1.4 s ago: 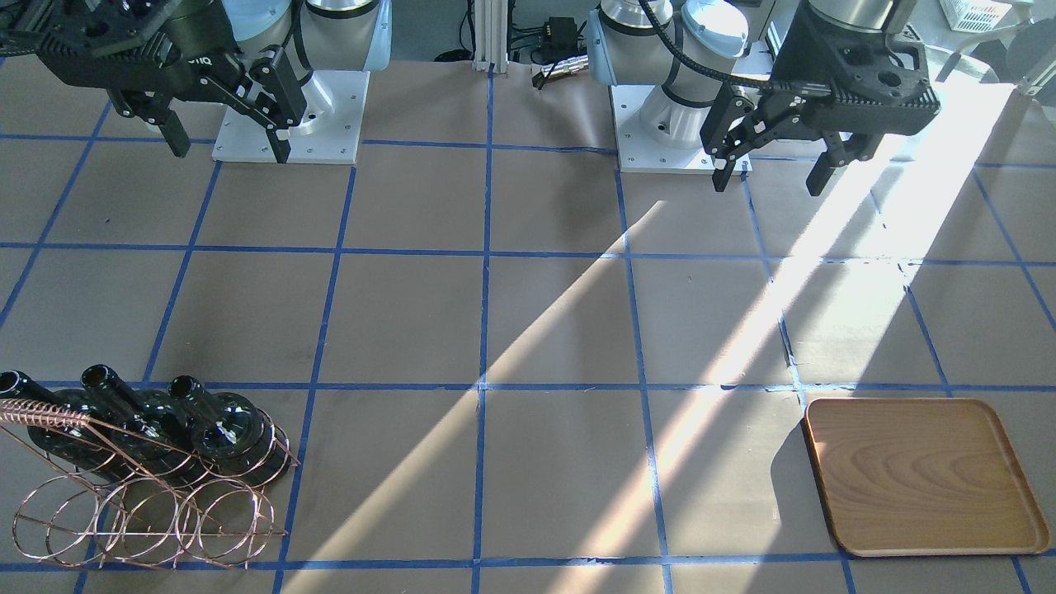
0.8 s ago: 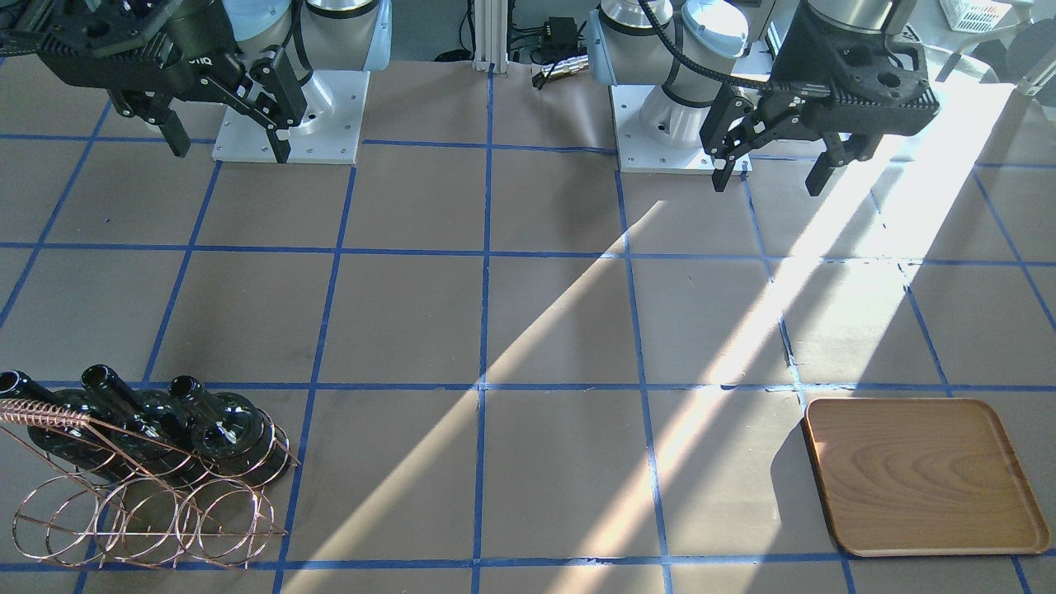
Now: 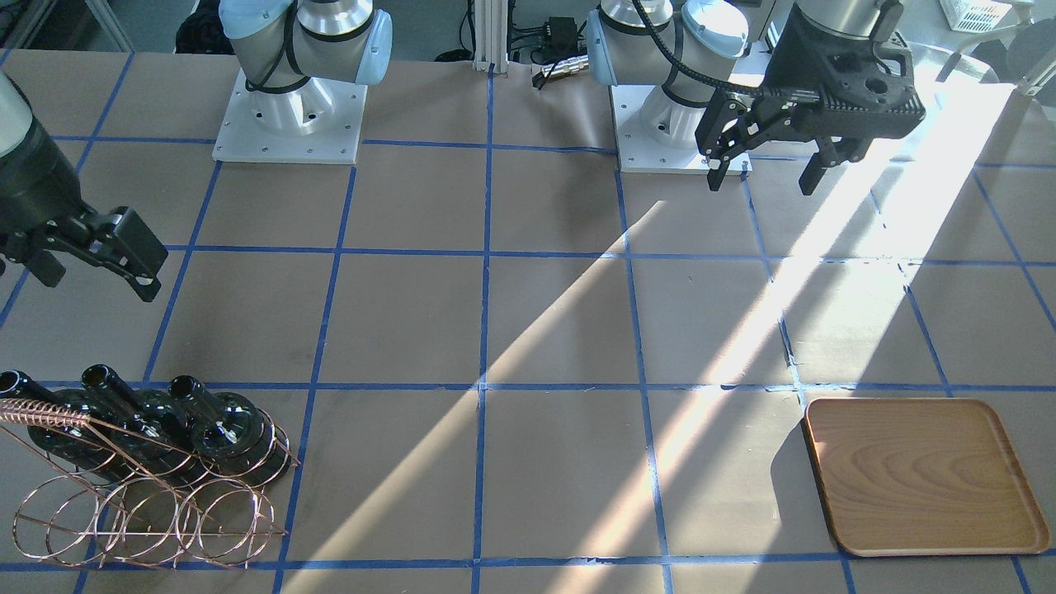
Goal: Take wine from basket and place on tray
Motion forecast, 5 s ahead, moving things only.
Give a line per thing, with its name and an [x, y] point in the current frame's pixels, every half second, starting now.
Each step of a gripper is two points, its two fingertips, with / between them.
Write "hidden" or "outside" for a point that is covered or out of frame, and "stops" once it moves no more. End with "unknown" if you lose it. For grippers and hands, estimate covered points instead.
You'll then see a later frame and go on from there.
dark wine bottle: [147, 427] [147, 427] [147, 427] [141, 398] [130, 339] [119, 279] [235, 261] [336, 301] [420, 338] [470, 337] [512, 336]
robot's right gripper: [152, 277]/[58, 261] [151, 359]/[67, 345] [152, 371]/[86, 360] [117, 369]/[87, 364] [55, 301]/[19, 294] [71, 204]/[35, 197] [202, 187]/[171, 182] [322, 229]/[293, 226] [423, 277]/[396, 275] [492, 287]/[467, 285] [517, 271]/[493, 269]

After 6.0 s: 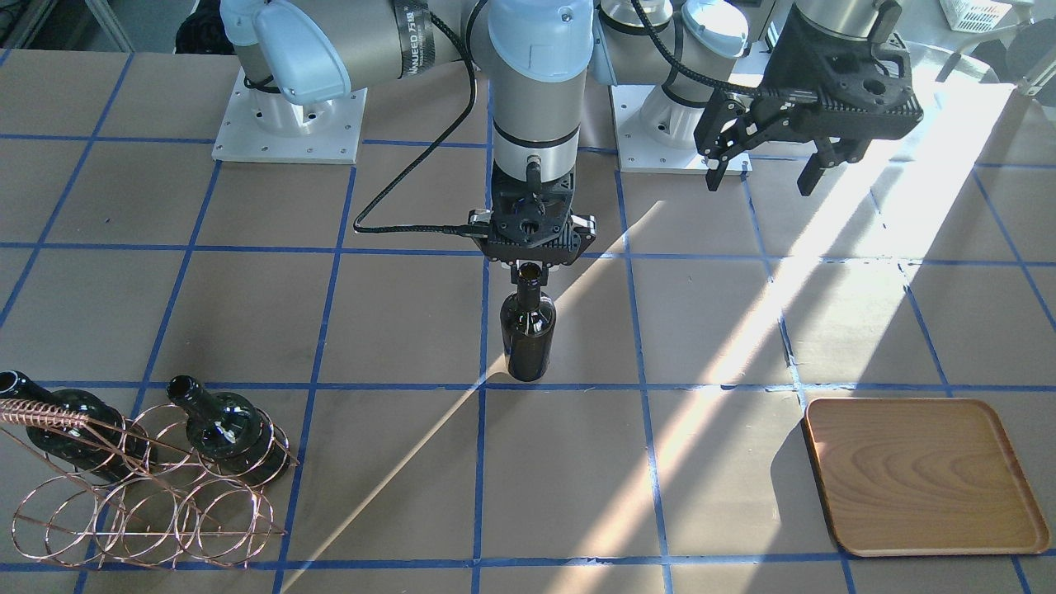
robot's left gripper: [800, 184]/[714, 181] [801, 184]/[715, 182] [811, 185]/[725, 184] [808, 185]/[723, 187] [740, 187]/[657, 186] [645, 232]/[565, 221] [582, 273]/[508, 259] [579, 295]/[511, 283] [575, 293]/[519, 284] [569, 286]/[526, 278] [562, 287]/[527, 280]
robot's right gripper: [531, 268]/[507, 266] [539, 266]/[500, 263] [556, 231]/[479, 228] [438, 214]/[352, 208] [310, 184]/[220, 175] [306, 162]/[219, 153] [292, 174]/[202, 164] [283, 190]/[190, 179] [282, 192]/[189, 180] [282, 209]/[187, 199] [283, 214]/[186, 208]

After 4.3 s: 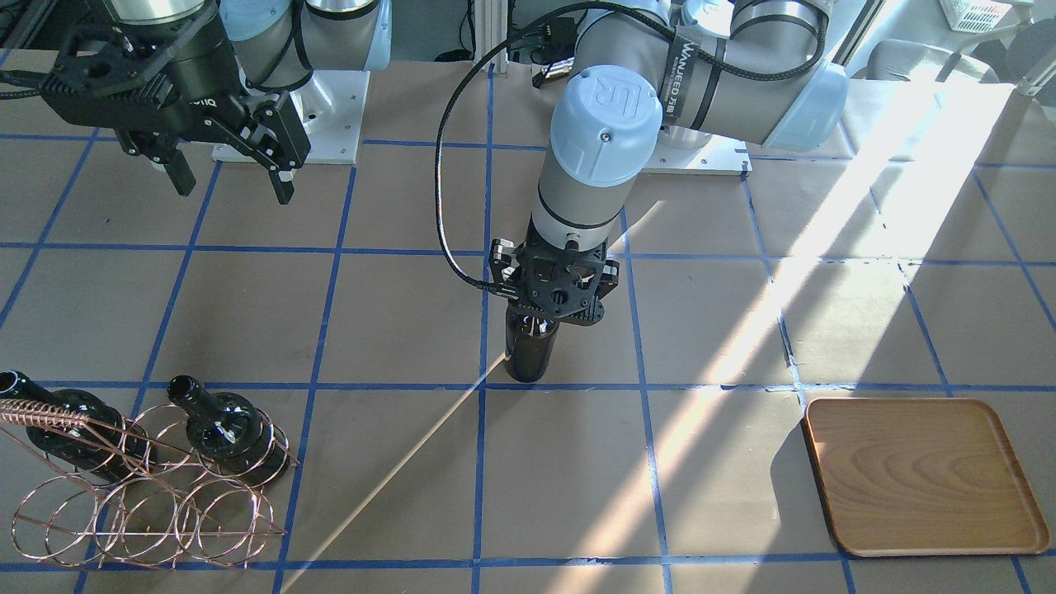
dark wine bottle: [531, 330] [531, 330] [535, 332] [548, 339] [648, 354] [796, 374] [909, 382] [947, 406] [971, 433] [972, 445] [971, 455]
robot's left gripper: [570, 288]/[525, 281] [566, 286]/[526, 279] [555, 287]/[531, 283] [564, 288]/[539, 284] [653, 309]/[624, 304] [845, 331]/[815, 326] [979, 339]/[950, 333] [1034, 364]/[1007, 358] [1046, 392]/[1019, 387] [1045, 407]/[1018, 403] [1041, 415]/[1015, 410]
robot's right gripper: [284, 198]/[190, 187] [282, 217]/[185, 208] [282, 213]/[184, 207] [284, 218]/[187, 211] [288, 218]/[194, 211] [282, 223]/[185, 216] [278, 238]/[180, 231] stops

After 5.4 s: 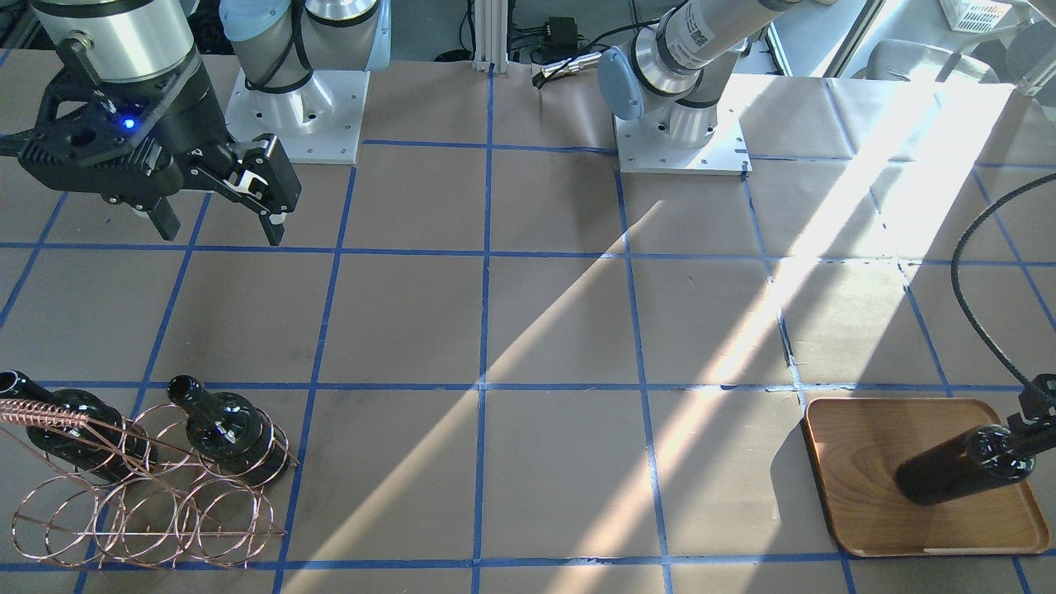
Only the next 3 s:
robot's left gripper: [1044, 416]/[1014, 411] outside/[1005, 367] [1049, 277]/[964, 267] [879, 221]/[791, 218] [770, 202]/[683, 198] [735, 192]/[648, 185] [759, 196]/[671, 191]

